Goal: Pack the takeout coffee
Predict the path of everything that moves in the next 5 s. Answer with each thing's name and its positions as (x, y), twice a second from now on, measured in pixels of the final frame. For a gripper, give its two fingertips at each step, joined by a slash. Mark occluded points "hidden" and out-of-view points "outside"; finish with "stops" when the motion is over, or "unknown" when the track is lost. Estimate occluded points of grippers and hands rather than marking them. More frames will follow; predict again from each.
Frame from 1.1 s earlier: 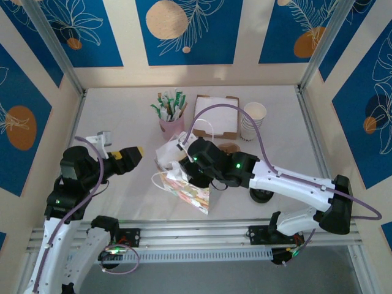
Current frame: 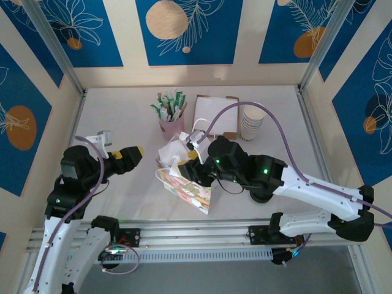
white paper napkin: (175, 156) (178, 159) (183, 164) stops
robot's left gripper: (129, 151)/(142, 148) (129, 151)/(142, 148) (128, 151)/(142, 148) (119, 144)/(137, 142) (114, 148)/(135, 144) (111, 150)/(134, 149) (114, 147)/(137, 147) (116, 141)/(138, 143) (117, 139)/(138, 140) (117, 139)/(139, 140) (114, 139)/(136, 139)
robot's right gripper: (180, 164)/(188, 155) (184, 164)/(184, 164) (183, 159)/(188, 154) (221, 137)/(235, 129) (261, 139)/(279, 139) (253, 150)/(269, 149) (249, 149)/(265, 148) (249, 145)/(265, 143) (244, 145)/(261, 142) (243, 143)/(260, 139) (244, 141)/(260, 138)

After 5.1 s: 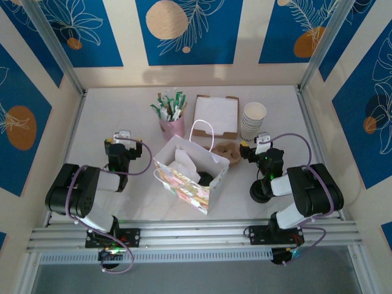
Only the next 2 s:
robot's right gripper: (244, 141)/(260, 138) (245, 139)/(262, 136) (244, 140)/(264, 137) (245, 137)/(265, 135) (249, 136)/(269, 135)

